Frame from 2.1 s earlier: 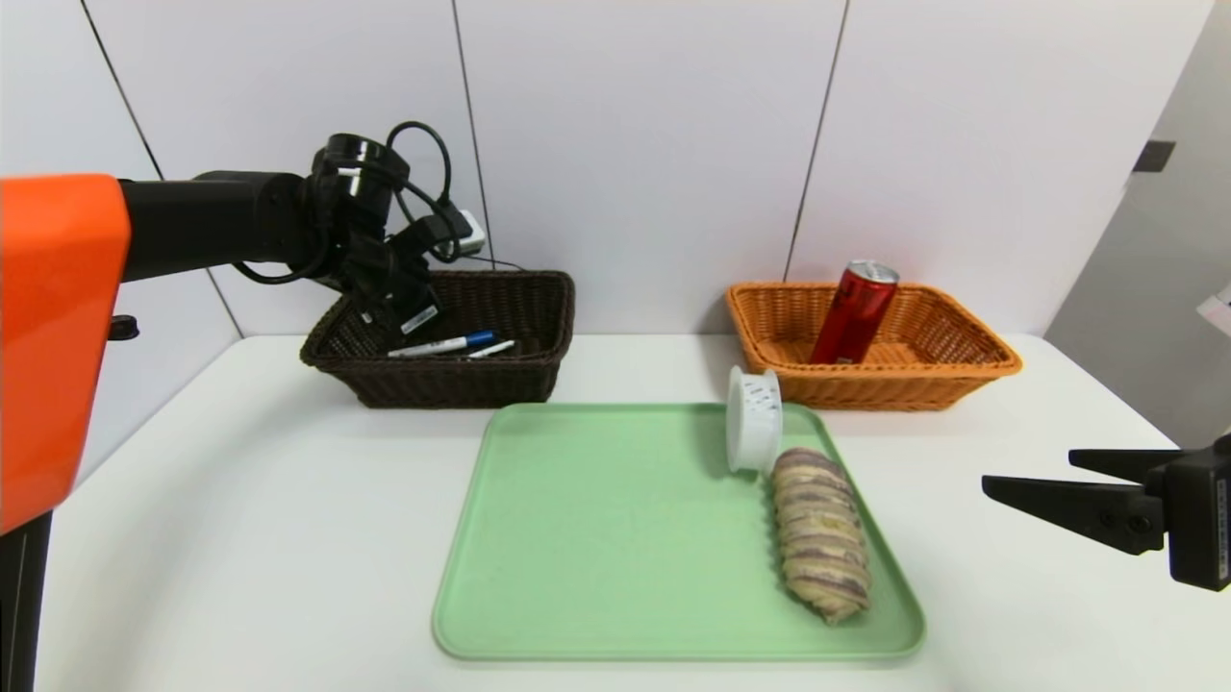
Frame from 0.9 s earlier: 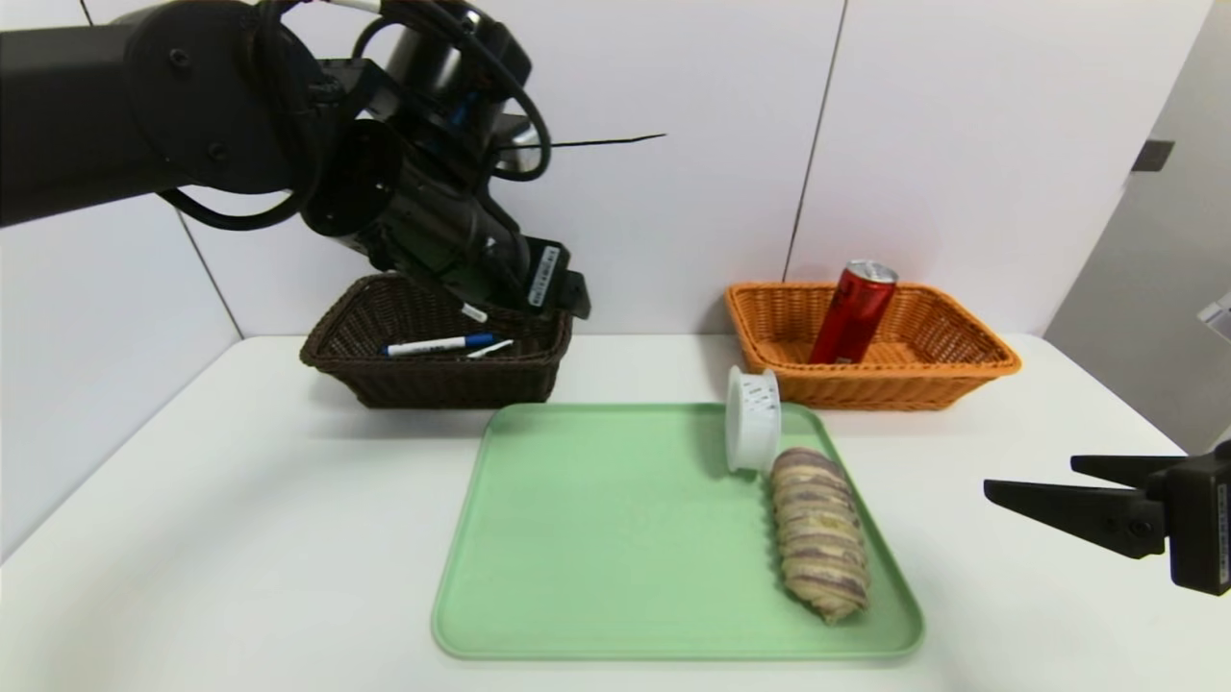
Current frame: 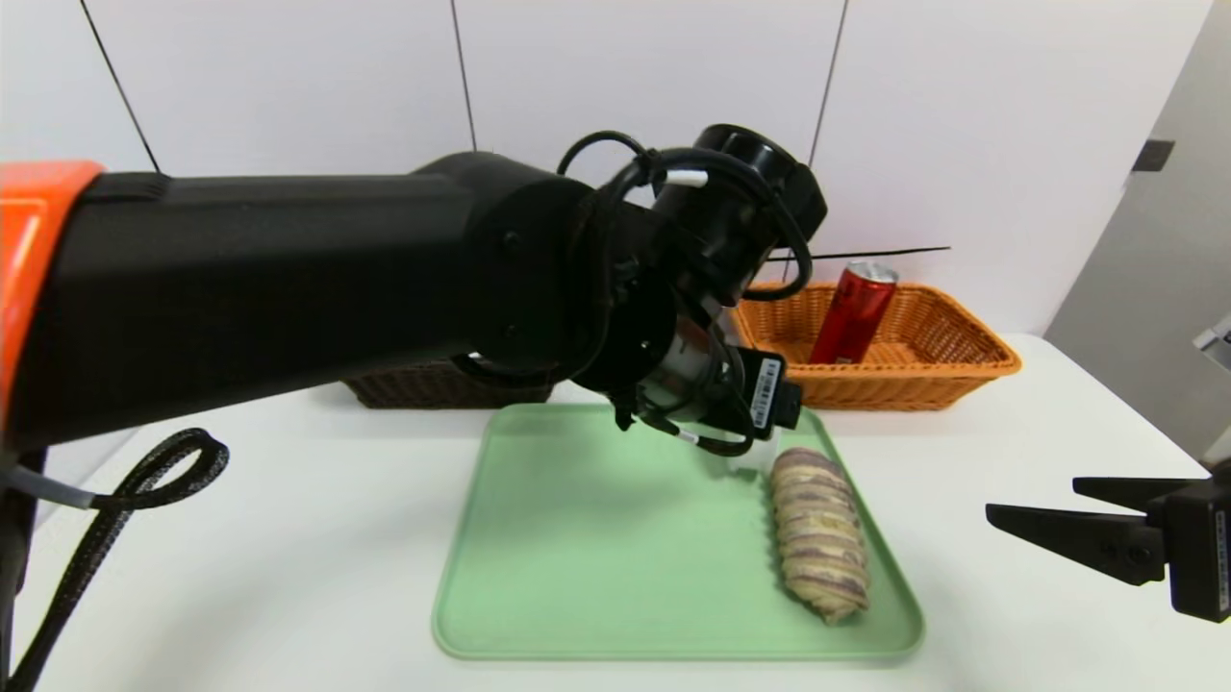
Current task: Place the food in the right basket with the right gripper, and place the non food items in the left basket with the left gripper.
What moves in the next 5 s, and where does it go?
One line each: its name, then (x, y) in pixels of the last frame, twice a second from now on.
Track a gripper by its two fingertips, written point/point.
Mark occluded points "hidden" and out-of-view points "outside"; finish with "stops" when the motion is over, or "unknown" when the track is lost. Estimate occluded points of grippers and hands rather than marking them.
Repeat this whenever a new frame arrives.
white round plastic container: (754, 421) hidden hidden (754, 421) (750, 421) (742, 409) (735, 377) (598, 269) (554, 275) (516, 289) (489, 308)
robot's left gripper: (668, 384)/(783, 411) (701, 404)/(807, 435) (719, 392)/(820, 426) (704, 396)/(793, 430) (713, 404)/(764, 423) (717, 398)/(744, 409) (701, 349)/(731, 360) (571, 248)/(600, 256) (449, 225)/(476, 230) (450, 264)/(474, 268) (470, 294)/(492, 298)
robot's right gripper: (998, 516)/(1080, 488) (997, 524)/(1079, 495) (997, 529)/(1079, 500) (999, 531)/(1082, 505) (998, 534)/(1080, 507) (997, 534)/(1080, 507) (999, 533)/(1082, 506) (999, 530)/(1081, 502) (999, 532)/(1081, 504) (999, 535)/(1082, 507) (1002, 544)/(1085, 516)

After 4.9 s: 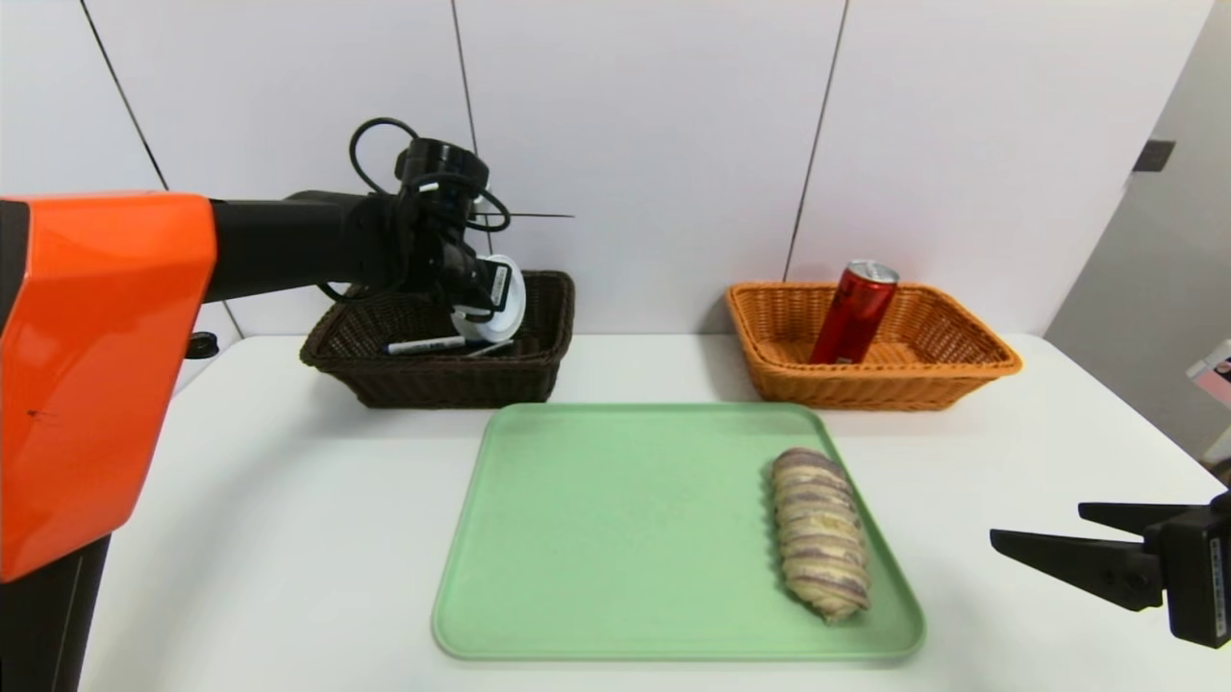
white round plastic container: (489, 300) (490, 330) (477, 336) (450, 346) stops
striped bread loaf: (819, 534) (819, 534) (819, 534) (819, 534) (819, 534) (819, 534) (819, 534) (819, 534) (819, 535) (813, 526) (821, 454)
robot's left gripper: (467, 286)/(490, 290) (471, 307)/(497, 311) (453, 291)/(509, 300) (398, 199)/(479, 210) (376, 253)/(475, 263) (348, 351)/(460, 372) (311, 387)/(427, 413) (294, 393)/(412, 419) stops
robot's right gripper: (1002, 541)/(1085, 513) (1002, 549)/(1085, 521) (1005, 548)/(1088, 520) (1003, 540)/(1085, 512) (968, 494)/(1049, 472) (864, 474)/(945, 455) (799, 494)/(894, 476) (772, 519)/(867, 505) (774, 534)/(858, 520) (804, 534)/(818, 532) (808, 455)/(815, 455)

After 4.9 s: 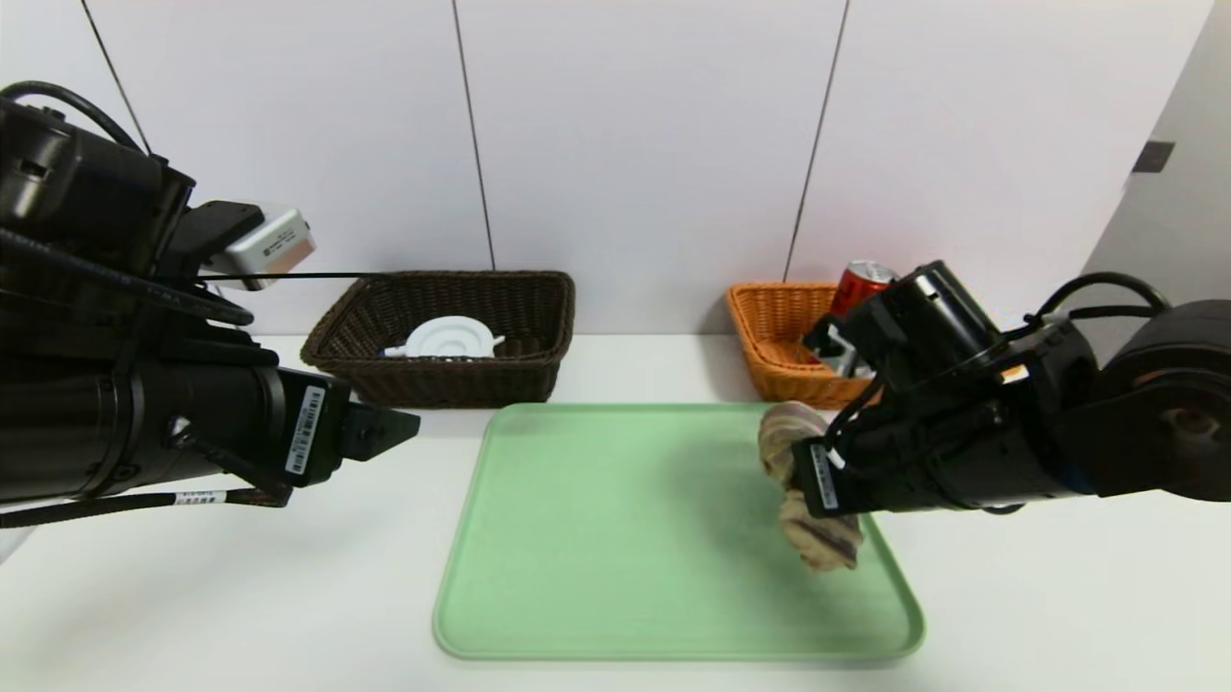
striped bread loaf: (810, 486) (851, 364) (886, 300) (910, 250) (917, 241) (979, 236) (1008, 254) (999, 281) (986, 286) (981, 294) (976, 301)
robot's left gripper: (293, 393)/(411, 419) (293, 387)/(412, 413) (305, 371)/(423, 395) (307, 373)/(424, 397) (315, 368)/(431, 390) (319, 369)/(434, 392) (322, 370)/(437, 393) (338, 361)/(451, 383) (343, 361)/(455, 383) stops
robot's right gripper: (806, 485)/(813, 484) (845, 364)/(852, 363) (925, 290)/(932, 285) (919, 256)/(924, 251) (924, 257)/(930, 253) (989, 247)/(996, 244) (1001, 264)/(1008, 262) (994, 287)/(1001, 286) (974, 293)/(981, 292) (956, 307)/(962, 305) (947, 310)/(968, 305)

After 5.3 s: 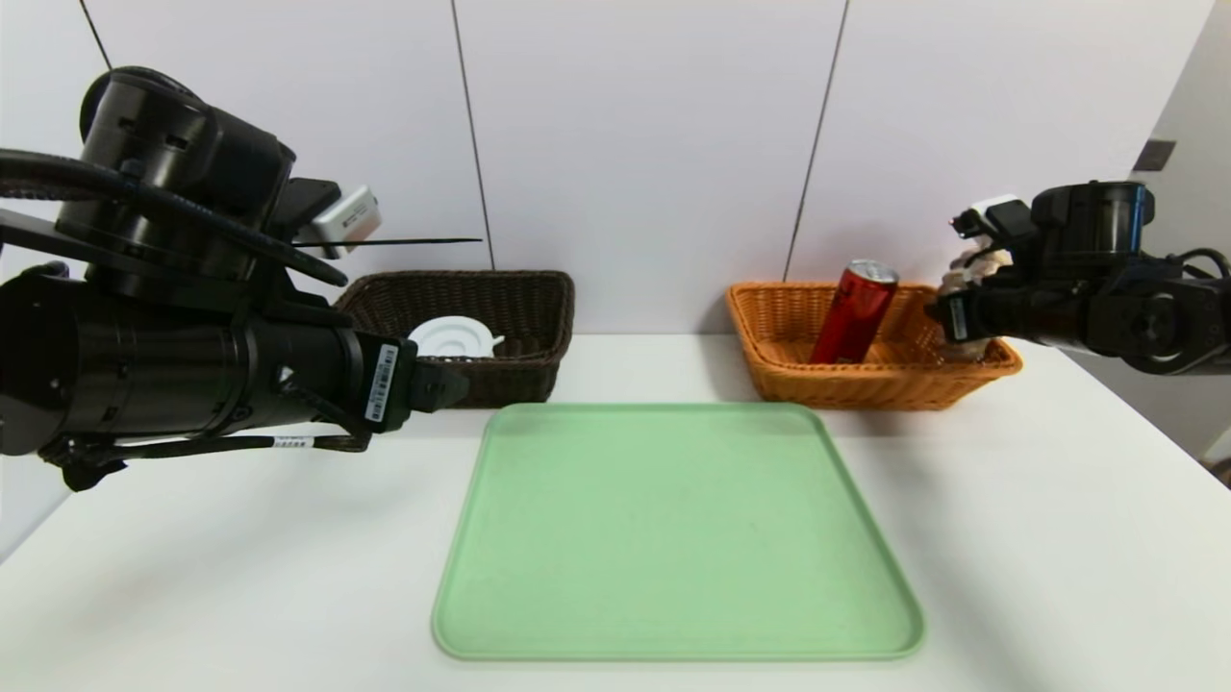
striped bread loaf: (973, 306) (886, 325) (873, 330) stops
robot's left gripper: (350, 359)/(461, 381) (347, 353)/(459, 376) (329, 337)/(445, 357) (223, 312)/(353, 324) (53, 353)/(210, 370) outside/(71, 453) outside outside outside outside outside
robot's right gripper: (934, 310)/(985, 297) (927, 307)/(999, 288) (974, 280)/(1066, 259) (1056, 267)/(1173, 261) (1139, 309)/outside outside outside outside outside outside outside

